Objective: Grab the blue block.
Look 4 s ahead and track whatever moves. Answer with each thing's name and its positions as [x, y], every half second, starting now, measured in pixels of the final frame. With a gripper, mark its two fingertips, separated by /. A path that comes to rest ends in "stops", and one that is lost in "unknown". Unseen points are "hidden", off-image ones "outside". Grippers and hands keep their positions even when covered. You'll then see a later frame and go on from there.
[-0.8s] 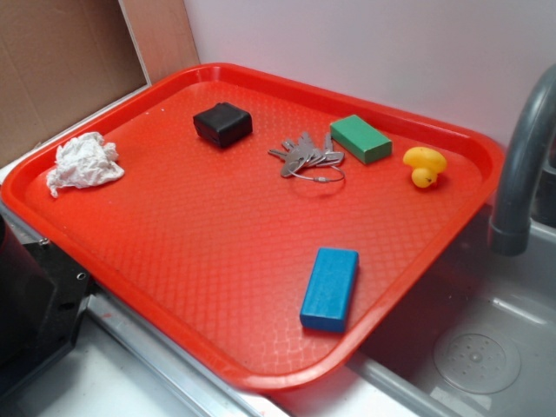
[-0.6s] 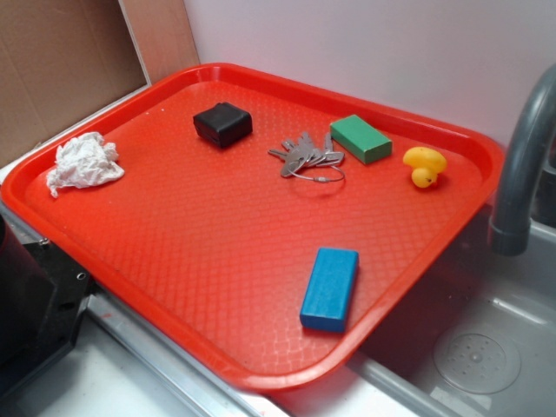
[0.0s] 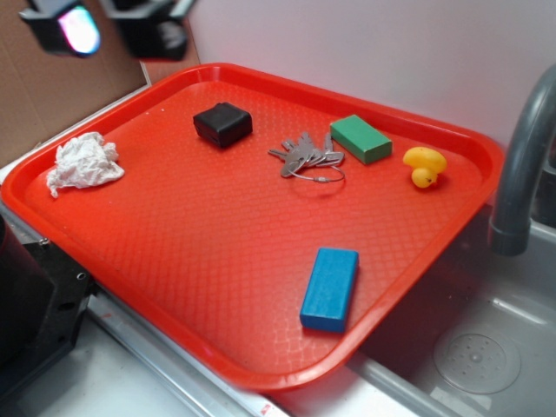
blue block: [330, 289] [330, 289] [330, 289] [330, 289] [330, 289] [330, 289] [323, 289] [314, 284] [280, 261]
robot gripper: [78, 49]/[148, 55] [131, 78]/[203, 79] [198, 132]/[269, 137] [265, 186]/[334, 195] [320, 236]/[395, 257] [281, 250]/[356, 272] [283, 255]/[353, 276] [286, 253]/[343, 271] [265, 226]/[314, 245]

